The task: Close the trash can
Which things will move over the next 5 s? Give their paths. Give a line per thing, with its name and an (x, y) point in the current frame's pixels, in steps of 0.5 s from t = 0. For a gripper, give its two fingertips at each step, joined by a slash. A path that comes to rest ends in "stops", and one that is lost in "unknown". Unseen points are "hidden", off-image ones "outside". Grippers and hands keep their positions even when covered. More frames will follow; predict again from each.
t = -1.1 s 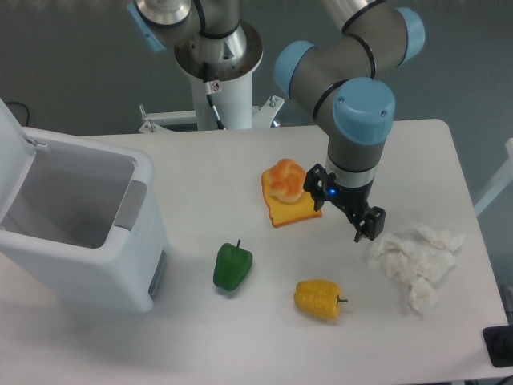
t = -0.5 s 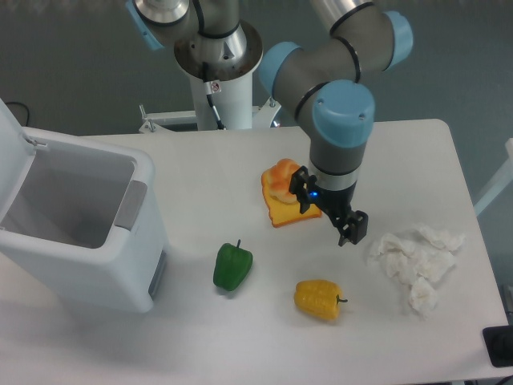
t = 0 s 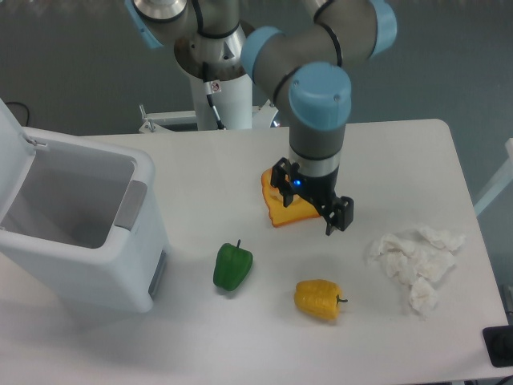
white trash can lid: (8, 156) (8, 156) (8, 156) (8, 156) (8, 156) (8, 156) (8, 156) (9, 153) (11, 149) (22, 159) (47, 179)
gripper: (328, 229)/(289, 204) (296, 191)/(248, 173) (231, 148)/(178, 135) (161, 117)/(107, 103) (77, 102)/(26, 77) (34, 104)/outside (11, 119)/outside (14, 115)/outside (65, 130)/(2, 105) (100, 152)/(37, 130) (137, 184)/(75, 166)

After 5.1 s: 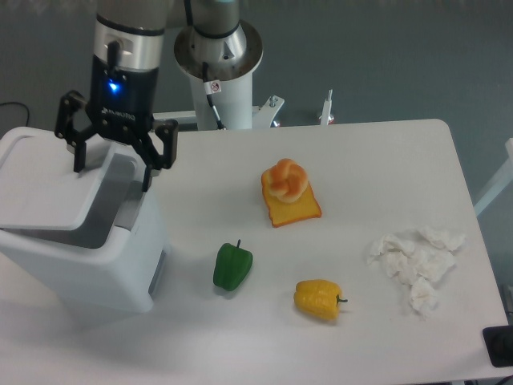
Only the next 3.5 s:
white trash can lid: (53, 184) (59, 188) (61, 191) stops
gripper: (144, 187)/(82, 169) (151, 200)/(91, 183) (155, 212)/(96, 196) (157, 217)/(98, 202) (157, 220)/(99, 205) (158, 215)/(96, 199) (254, 222)/(195, 208) (352, 238)/(298, 222)

